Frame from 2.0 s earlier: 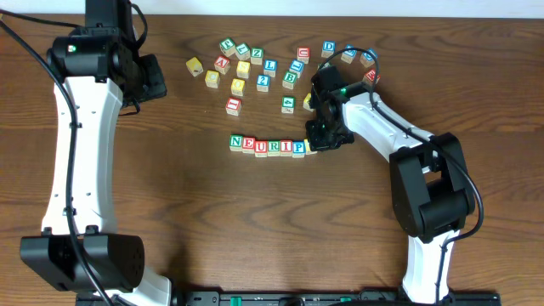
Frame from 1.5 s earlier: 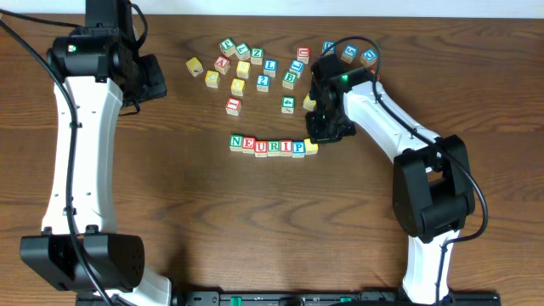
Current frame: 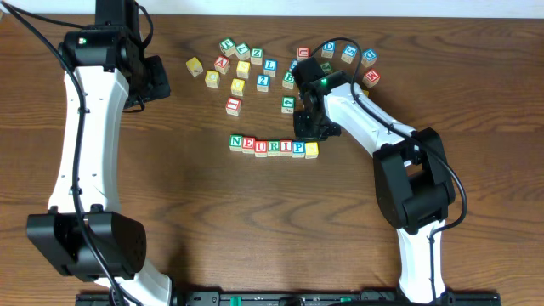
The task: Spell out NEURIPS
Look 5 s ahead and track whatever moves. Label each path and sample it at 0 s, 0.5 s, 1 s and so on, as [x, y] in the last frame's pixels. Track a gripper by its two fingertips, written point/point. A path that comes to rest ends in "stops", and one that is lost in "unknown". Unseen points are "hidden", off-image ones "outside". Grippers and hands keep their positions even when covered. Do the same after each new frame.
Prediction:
robot's left gripper: [141, 88]/[161, 84] [143, 86]/[163, 82] [197, 94]/[214, 93] [239, 120]/[252, 121] [244, 129]/[251, 129] [243, 133]/[249, 133] [245, 135]/[251, 135] [246, 133]/[252, 133] [245, 135]/[251, 136] stops
robot's right gripper: [310, 138]/[310, 138] [305, 109]/[306, 109] [309, 111]/[310, 111] [311, 113]/[314, 113] [311, 113]/[315, 113] stops

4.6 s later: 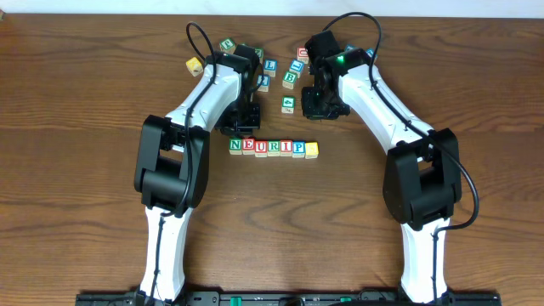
robot's left gripper: [245, 137]/[251, 137] [247, 138]/[253, 138] [247, 137]/[253, 137] [224, 109]/[229, 108] [154, 77]/[162, 75] [82, 83]/[132, 66] stops
robot's right gripper: [313, 115]/[319, 115] [313, 115]/[319, 115] [313, 115]/[318, 115] [319, 114]/[322, 114] [336, 97]/[340, 97] [367, 73]/[419, 78] [393, 109]/[450, 115] stops

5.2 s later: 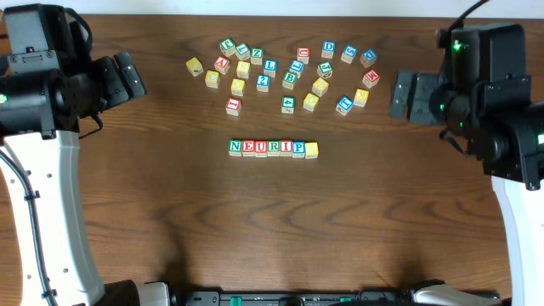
robot's left gripper: [82, 83]/[132, 66] [82, 83]/[132, 66] [82, 83]/[132, 66] [82, 84]/[132, 66] [82, 84]/[132, 66] [82, 84]/[132, 66] [80, 86]/[131, 69] [101, 75]/[151, 65] [113, 133]/[162, 130] [123, 164]/[171, 163] [129, 171]/[176, 171]
robot's right gripper: [394, 83]/[452, 86] [400, 78]/[458, 75] [396, 135]/[450, 129] [392, 169]/[441, 166] [388, 174]/[435, 171] stops

